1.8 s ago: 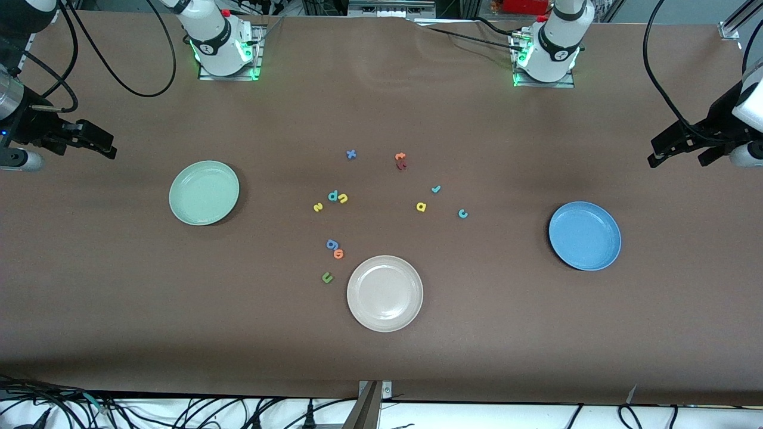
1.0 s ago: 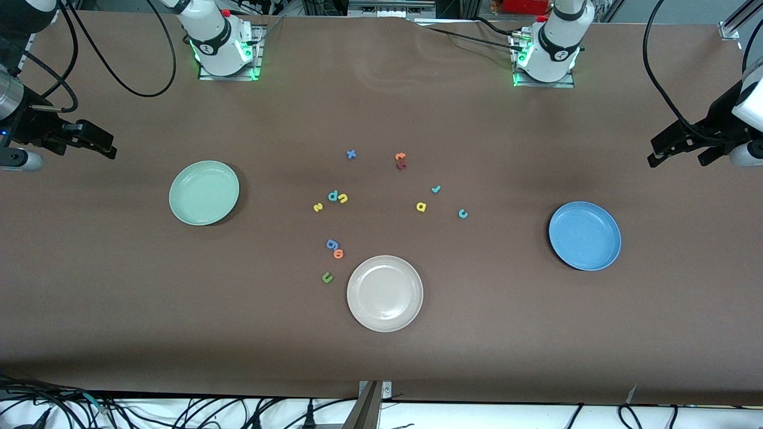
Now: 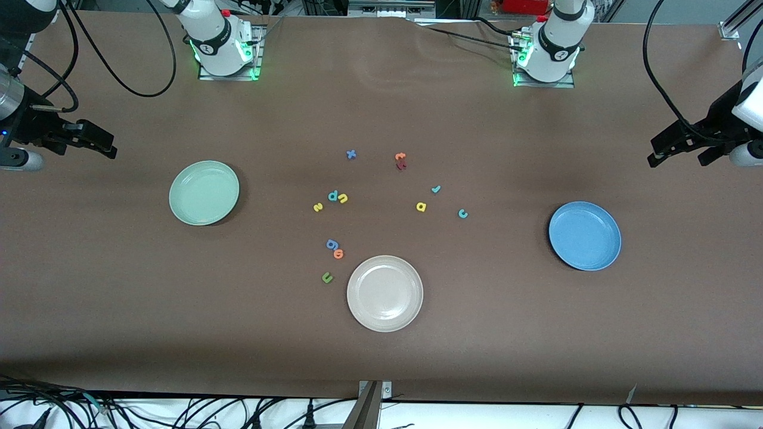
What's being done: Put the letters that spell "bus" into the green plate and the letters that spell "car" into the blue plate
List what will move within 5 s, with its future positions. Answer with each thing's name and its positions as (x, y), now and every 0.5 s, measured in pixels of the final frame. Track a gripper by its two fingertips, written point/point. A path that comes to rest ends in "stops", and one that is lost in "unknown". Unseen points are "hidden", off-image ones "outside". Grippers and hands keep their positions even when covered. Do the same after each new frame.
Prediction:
robot's left gripper: (651, 162)/(697, 161) (650, 162)/(696, 161) (611, 176)/(654, 178) (560, 183)/(598, 187) (504, 196)/(540, 200) (465, 195)/(495, 211) (465, 198)/(489, 219) (462, 208)/(485, 225) (455, 211)/(477, 228) (456, 207)/(476, 223) (457, 210)/(470, 220)
robot's right gripper: (67, 151)/(113, 155) (80, 146)/(126, 149) (152, 164)/(194, 164) (246, 194)/(282, 201) (289, 204)/(314, 215) (310, 203)/(325, 213) (307, 204)/(321, 215) (309, 205)/(320, 214) (312, 208)/(317, 212) (264, 207)/(271, 210) (207, 201)/(215, 203)

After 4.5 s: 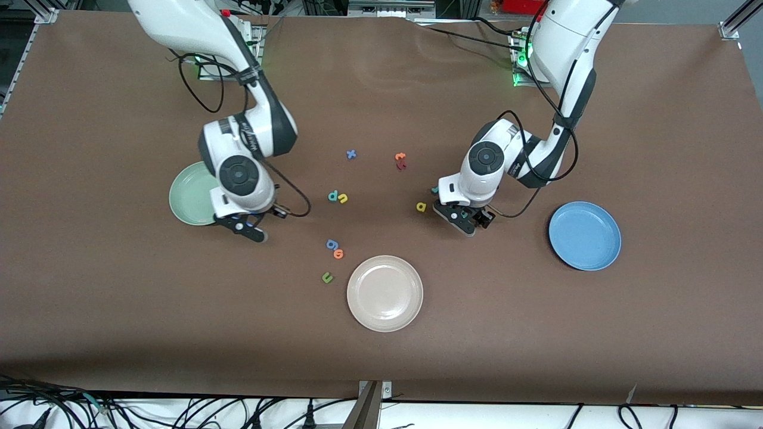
robot's left gripper: (456, 207)/(476, 223) (457, 210)/(469, 220) (460, 213)/(467, 219) (512, 224)/(519, 231) (560, 223)/(569, 228) (578, 220)/(586, 225) (574, 222)/(592, 232) (542, 215)/(563, 229) (481, 192)/(503, 206) (439, 172)/(461, 194) (435, 177)/(453, 200)
robot's right gripper: (263, 207)/(270, 210) (207, 201)/(215, 203) (201, 197)/(219, 201) (224, 187)/(254, 201) (289, 181)/(311, 201) (338, 190)/(347, 203) (343, 193)/(352, 205) (342, 193)/(350, 206) (341, 195)/(348, 206) (333, 198)/(338, 204) (296, 199)/(303, 205)

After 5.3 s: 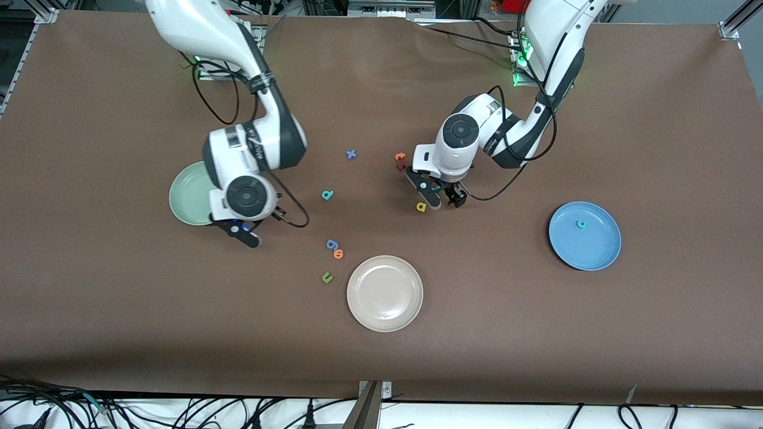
robot's left gripper: (433, 179)/(451, 201) (428, 179)/(444, 200) (429, 180)/(443, 199) (433, 186)/(442, 198) (455, 202)/(459, 207) (546, 225)/(550, 229) (581, 224)/(585, 228) (579, 229)/(584, 233) (569, 226)/(591, 242) (524, 205)/(548, 228) (472, 198)/(500, 216)
robot's right gripper: (258, 199)/(266, 204) (196, 185)/(205, 188) (183, 179)/(209, 187) (231, 180)/(260, 194) (296, 186)/(314, 198) (316, 192)/(328, 201) (322, 194)/(331, 201) (309, 197)/(316, 201) (235, 199)/(244, 202) (185, 193)/(195, 194) (178, 190)/(208, 194)

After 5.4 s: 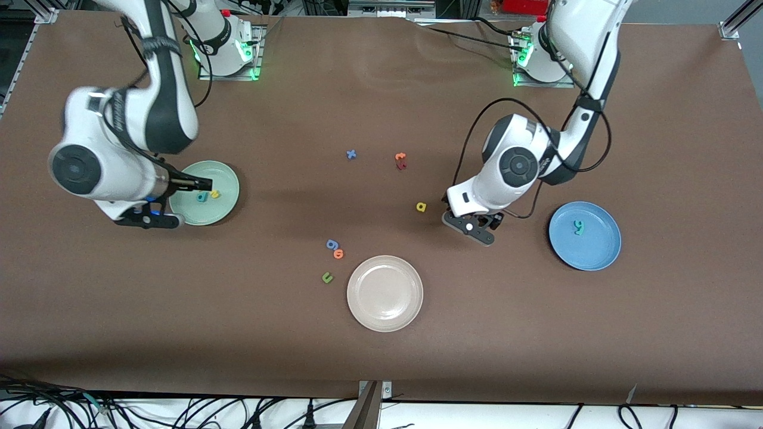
robot's left gripper: (450, 207)/(479, 223) (414, 207)/(443, 217) (417, 211)/(445, 219) (412, 208)/(440, 215) (417, 210)/(438, 216) (418, 211)/(436, 216) (418, 211)/(437, 217) (418, 212)/(437, 217) (418, 210)/(438, 215) (419, 210)/(430, 213) (436, 220)/(444, 223)
robot's right gripper: (168, 183)/(205, 186) (124, 157)/(169, 159) (129, 155)/(175, 156) (114, 152)/(160, 151) (69, 127)/(116, 130) (73, 126)/(121, 129) (72, 133)/(119, 138) stops

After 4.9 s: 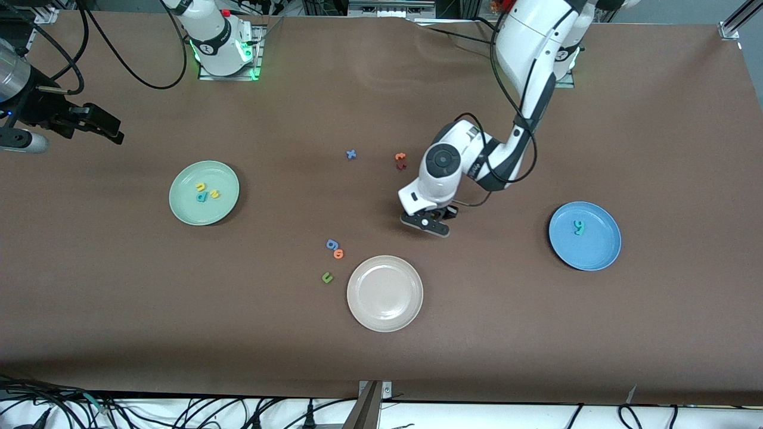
robot's left gripper: (426, 214)/(435, 217) (497, 244)/(506, 249) (546, 251)/(555, 257) (577, 242)/(585, 249) (570, 233)/(586, 248) (580, 234)/(608, 258) (598, 227)/(632, 253) (602, 240)/(644, 257) (603, 230)/(641, 230) (612, 232)/(650, 226) (626, 195)/(672, 197)

